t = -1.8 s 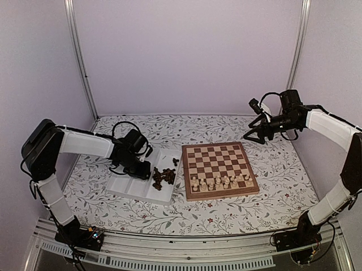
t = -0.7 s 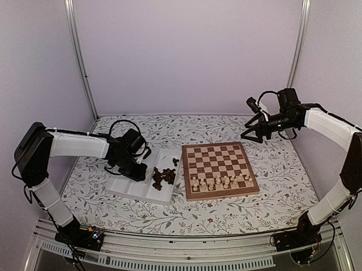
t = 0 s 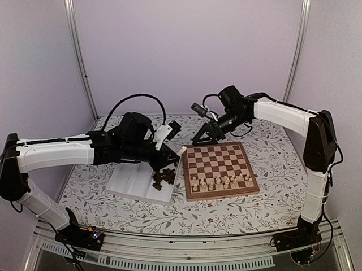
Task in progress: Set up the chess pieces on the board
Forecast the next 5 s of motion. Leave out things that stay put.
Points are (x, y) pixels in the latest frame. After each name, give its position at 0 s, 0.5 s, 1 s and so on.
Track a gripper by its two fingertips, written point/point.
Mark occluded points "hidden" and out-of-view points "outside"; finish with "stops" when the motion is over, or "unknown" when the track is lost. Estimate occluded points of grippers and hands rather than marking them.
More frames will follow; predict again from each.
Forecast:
light wooden chess piece: (182, 151) (184, 153) (184, 152) (212, 158) (239, 172) (247, 181) (243, 183) stops
robot's left gripper: (177, 157)/(179, 159) (180, 158)/(182, 160) (181, 158)/(183, 160) (181, 152)/(183, 155) (178, 139)/(180, 141) (172, 142)/(173, 144) (172, 142)/(174, 144) (173, 143)/(175, 144) (177, 147)/(179, 149) (183, 158)/(184, 159) (186, 157)/(187, 158)
robot's right gripper: (194, 144)/(194, 141) (188, 151)/(188, 149) (187, 149)/(187, 149) (217, 142)/(217, 142) (244, 171)/(244, 170) (248, 178)/(249, 177) (243, 180)/(244, 179) (243, 183)/(244, 179) (240, 177)/(242, 168) (215, 157)/(216, 146) (201, 163)/(200, 148)

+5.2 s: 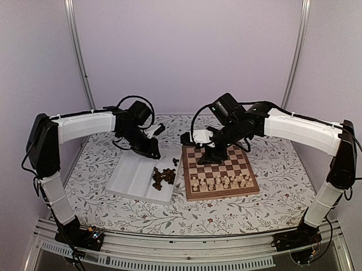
robot's left gripper: (157, 157)/(159, 158) (139, 170)/(142, 171) (140, 171)/(146, 174) (139, 174)/(143, 176) (140, 178)/(142, 179) (152, 172)/(153, 172) (162, 172)/(163, 172) (166, 171)/(166, 171) (167, 171)/(167, 171) (163, 156)/(164, 157) (174, 134)/(178, 140)
robot's right gripper: (198, 164)/(197, 149) (199, 169)/(197, 154) (198, 170)/(197, 155) (198, 171)/(196, 156) (197, 172)/(195, 157) (183, 173)/(180, 157) (173, 182)/(168, 166) (169, 179)/(165, 163) (168, 173)/(166, 166) (169, 166)/(169, 163) (179, 150)/(179, 148)

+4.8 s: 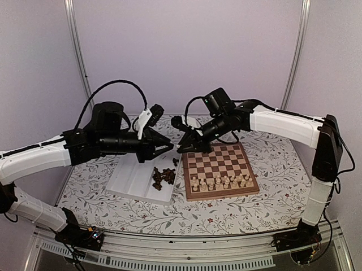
light wooden pawn: (178, 146) hidden hidden hidden (199, 151) (206, 166) (209, 178) (209, 180) stops
robot's left gripper: (169, 140)/(172, 145) (180, 135)/(183, 141) (179, 139)/(182, 144) (185, 139)/(186, 141) (196, 145)/(197, 146) (208, 162)/(209, 163) (211, 174)/(212, 176) (211, 177)/(212, 179) (211, 175)/(213, 180) (199, 143)/(202, 149) (122, 106)/(144, 116)
robot's right gripper: (178, 152)/(177, 149) (178, 150)/(178, 147) (180, 148)/(179, 146) (182, 149)/(181, 144) (223, 155)/(224, 147) (237, 153)/(240, 144) (238, 154)/(240, 145) (238, 154)/(241, 145) (238, 154)/(241, 145) (250, 128)/(256, 117) (267, 116)/(281, 109)

